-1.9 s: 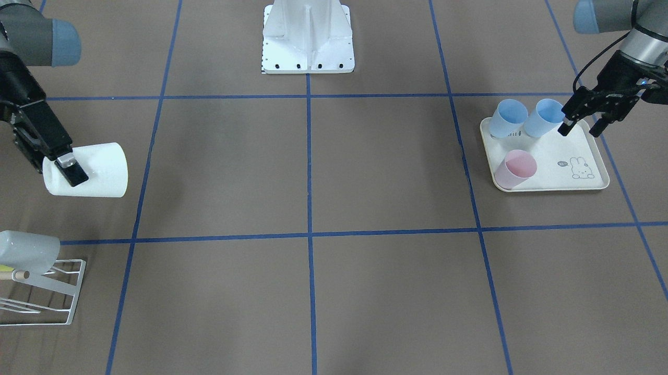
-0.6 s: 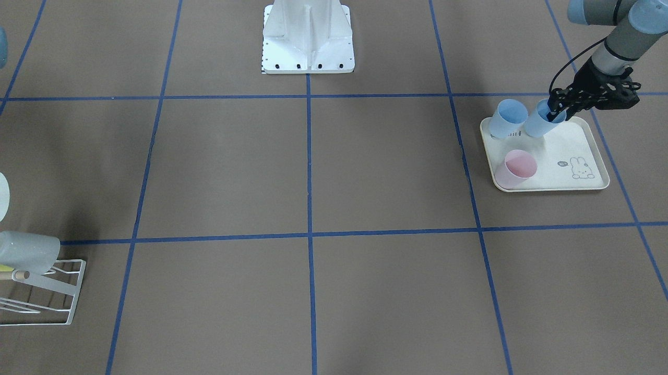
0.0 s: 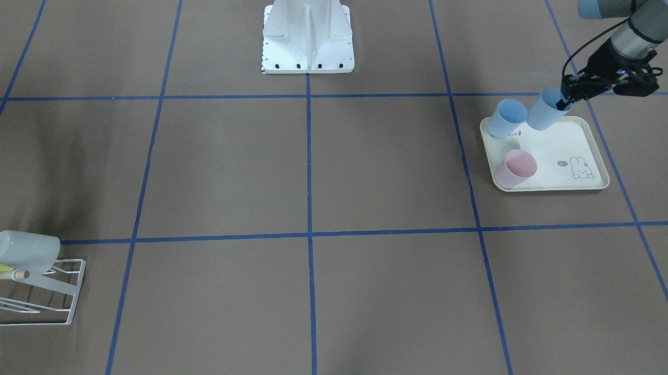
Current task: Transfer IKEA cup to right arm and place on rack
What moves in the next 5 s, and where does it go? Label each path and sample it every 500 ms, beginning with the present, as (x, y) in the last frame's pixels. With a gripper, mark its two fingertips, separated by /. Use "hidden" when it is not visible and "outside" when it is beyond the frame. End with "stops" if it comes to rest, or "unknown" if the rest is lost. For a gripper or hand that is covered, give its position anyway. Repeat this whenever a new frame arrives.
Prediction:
light blue cup: (547, 109) (559, 108) (571, 107) (584, 106) (582, 109) (579, 112) (564, 116) (490, 123) (416, 130) (349, 135) (342, 124)
robot's left gripper: (574, 108)/(574, 108) (603, 103)/(602, 103) (598, 105)/(597, 105) (596, 106)/(595, 106) (595, 106)/(594, 106) (593, 109)/(592, 109) (583, 114)/(582, 114) (525, 119)/(524, 119) (416, 129)/(415, 129) (349, 137)/(348, 137) (343, 136)/(343, 136)
robot's right gripper: outside outside outside outside outside outside outside outside (33, 194)/(8, 199) (165, 134)/(156, 144) (250, 87)/(248, 98)

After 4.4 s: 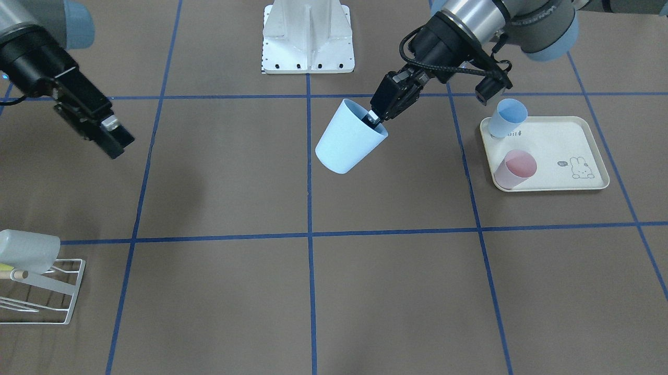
light blue cup: (350, 136) (343, 125) (335, 113) (323, 96) (306, 75) (300, 69) (287, 76) (220, 136) (153, 195) (86, 249) (19, 302)
robot's left gripper: (351, 136)/(350, 136) (342, 137)/(342, 137) (340, 122)/(340, 122) (318, 98)/(319, 97) (305, 78)/(305, 78) (301, 73)/(301, 73) (314, 75)/(315, 71) (395, 131)/(393, 120) (468, 181)/(446, 174) (505, 178)/(473, 176) (515, 175)/(481, 174)
robot's right gripper: (152, 140)/(142, 150) (245, 91)/(242, 102) (280, 67)/(283, 79) (291, 72)/(294, 84) (291, 77)/(294, 88) (296, 82)/(297, 89) (286, 86)/(289, 94) (217, 154)/(209, 161) (85, 244)/(57, 243) outside outside

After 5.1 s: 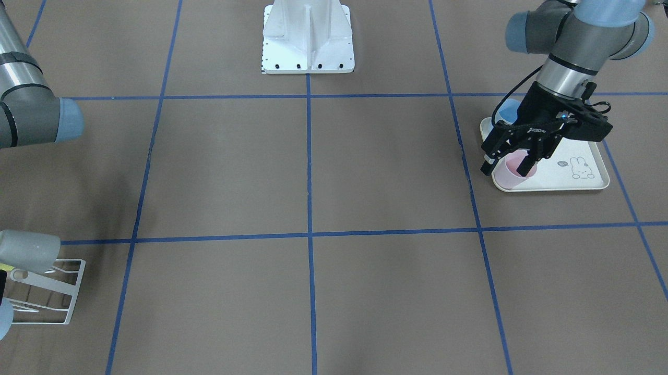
light blue cup: (0, 318) (1, 314) (2, 311) (4, 308) (8, 307) stops
pink cup: (516, 169) (516, 169) (516, 169) (516, 169) (516, 169) (516, 169) (511, 165) (503, 160) (447, 139) (392, 118) (347, 99)
robot's left gripper: (515, 175)/(481, 174) (513, 174)/(479, 173) (514, 172)/(481, 170) (556, 157)/(521, 157) (566, 146)/(532, 149) (547, 163)/(518, 165) (525, 166)/(518, 167) (514, 163)/(513, 163) (442, 158)/(441, 158) (377, 137)/(377, 137) (341, 106)/(340, 105)
robot's right gripper: outside outside outside outside outside outside outside (32, 209)/outside (130, 161)/(114, 166) (242, 103)/(235, 110) (284, 81)/(281, 88)

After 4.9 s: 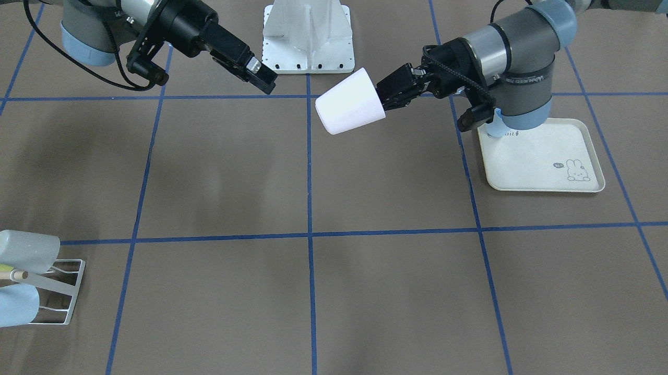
pink cup: (351, 102) (337, 90) (323, 79) (310, 67) (305, 63) (242, 110) (166, 166) (120, 187) hidden hidden hidden
robot's left gripper: (350, 114)/(350, 113) (322, 91)/(322, 91) (313, 83)/(313, 83) (309, 77)/(309, 76) (338, 95)/(334, 82) (469, 145)/(457, 131) (541, 150)/(520, 146) (551, 122)/(525, 126) (543, 107)/(516, 112) (530, 110)/(511, 114) (505, 110)/(505, 110)
robot's right gripper: (276, 84)/(273, 91) (299, 77)/(298, 83) (305, 81)/(304, 86) (311, 82)/(310, 87) (306, 81)/(305, 87) (264, 128)/(254, 138) (182, 177)/(163, 184) (132, 195)/(108, 201) (73, 222)/(40, 223) outside outside

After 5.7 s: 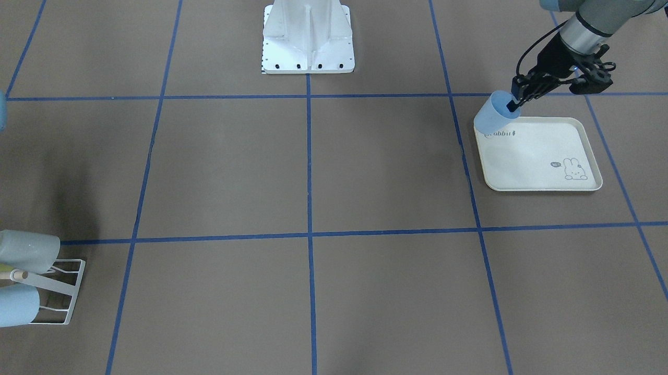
light blue cup: (497, 113) (495, 111) (492, 110) (491, 109) (488, 108) (465, 104) (441, 100) (387, 95) (326, 91) (310, 91) (295, 92)
robot's left gripper: (509, 111)/(508, 111) (505, 111)/(505, 111) (503, 108)/(503, 108) (504, 107)/(503, 107) (503, 106)/(502, 106) (501, 101)/(500, 101) (473, 99)/(472, 99) (406, 94)/(405, 94) (335, 92)/(335, 92) (311, 101)/(311, 101) (306, 92)/(306, 92)
robot's right gripper: outside outside outside outside outside outside outside (52, 270)/(16, 263) (185, 169)/(164, 174) (251, 98)/(246, 113) (253, 85)/(259, 97)

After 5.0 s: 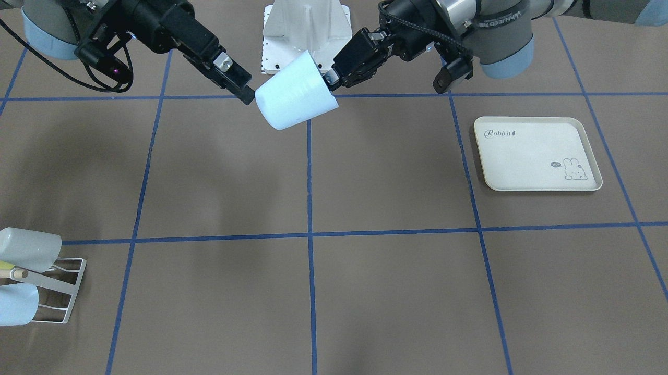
light blue cup: (295, 92) (290, 80) (284, 69) (279, 60) (269, 61) (203, 104) (137, 147) (92, 176) hidden hidden hidden
robot's left gripper: (306, 92)/(306, 92) (300, 81)/(300, 81) (295, 71)/(295, 71) (291, 69)/(291, 68) (289, 66)/(289, 65) (290, 69)/(288, 65) (334, 100)/(326, 85) (424, 164)/(403, 153) (532, 196)/(500, 193) (609, 202)/(564, 201) (625, 200)/(576, 199)
robot's right gripper: (253, 85)/(259, 97) (254, 82)/(265, 92) (254, 85)/(269, 94) (256, 82)/(269, 92) (259, 78)/(271, 89) (266, 77)/(275, 86) (193, 129)/(195, 139) (36, 208)/(20, 214) outside outside outside

